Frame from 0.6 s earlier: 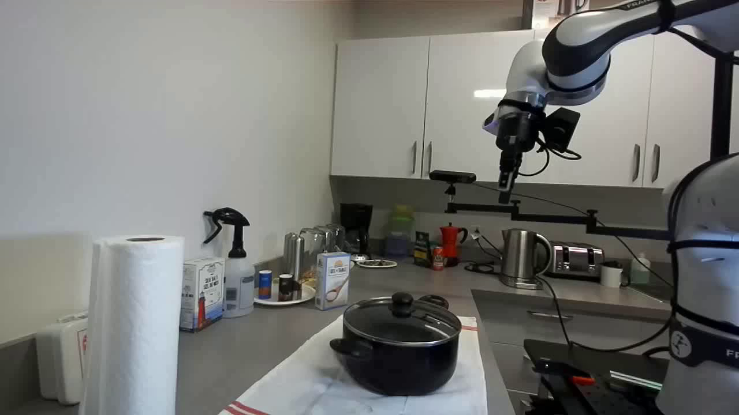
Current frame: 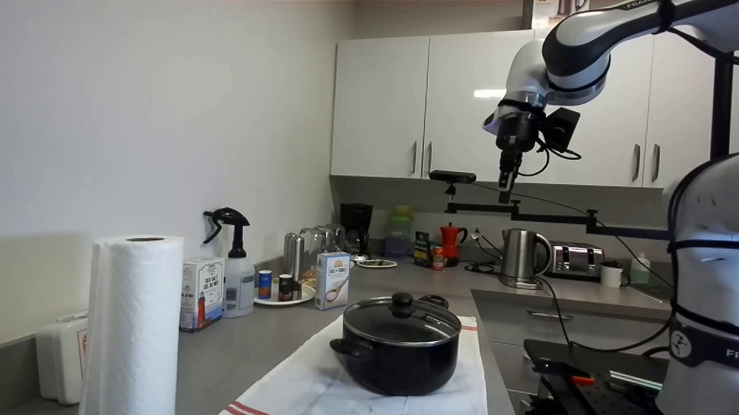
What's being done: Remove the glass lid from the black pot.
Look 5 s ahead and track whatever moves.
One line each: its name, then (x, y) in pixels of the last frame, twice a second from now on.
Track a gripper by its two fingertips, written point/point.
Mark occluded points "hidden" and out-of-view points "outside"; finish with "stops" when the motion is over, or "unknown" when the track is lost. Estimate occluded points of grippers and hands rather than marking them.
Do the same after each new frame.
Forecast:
glass lid with black knob: (402, 318) (402, 318) (402, 318) (402, 318) (402, 318) (402, 318) (402, 318) (402, 318) (401, 318) (400, 312) (399, 296)
gripper: (502, 203)/(501, 193) (493, 212)/(491, 204) (465, 233)/(457, 233) (445, 253)/(434, 259) (431, 266)/(417, 275) (420, 276)/(405, 287) (416, 289)/(402, 302) (411, 293)/(397, 307) (405, 299)/(396, 307) (404, 298)/(396, 305) (402, 273)/(393, 278)

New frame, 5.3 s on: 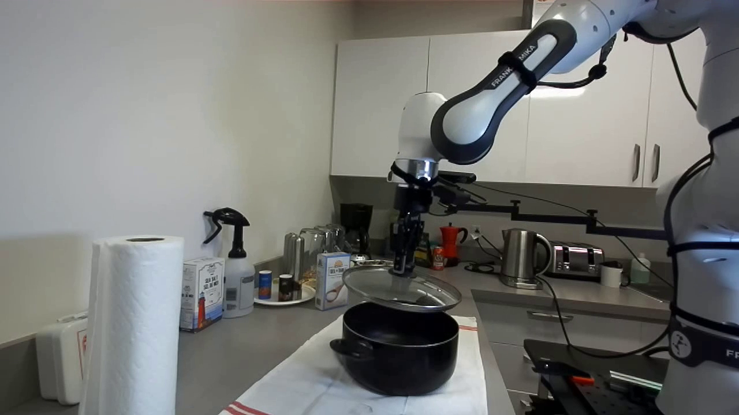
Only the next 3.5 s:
glass lid with black knob: (402, 287) (417, 303) (443, 344) (465, 393) (453, 413) (431, 413) (408, 414) (394, 414)
gripper: (406, 267)/(398, 272) (417, 275)/(413, 283) (436, 305)/(439, 320) (452, 348)/(462, 371) (447, 389)/outside (415, 402)/outside (399, 411)/outside (398, 413)/outside

